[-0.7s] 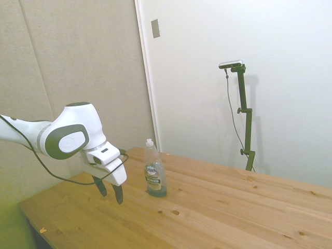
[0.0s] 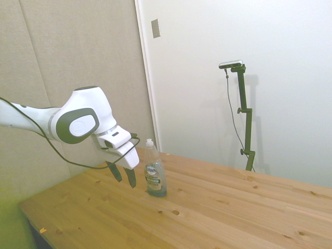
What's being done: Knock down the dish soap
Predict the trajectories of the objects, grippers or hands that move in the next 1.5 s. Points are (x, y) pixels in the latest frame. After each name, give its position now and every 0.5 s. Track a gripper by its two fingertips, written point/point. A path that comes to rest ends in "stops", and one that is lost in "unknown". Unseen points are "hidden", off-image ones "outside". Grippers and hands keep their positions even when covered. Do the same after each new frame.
robot gripper: (120, 181)/(133, 187) (135, 180)/(142, 183) (143, 175)/(146, 176) (151, 167)/(153, 168)

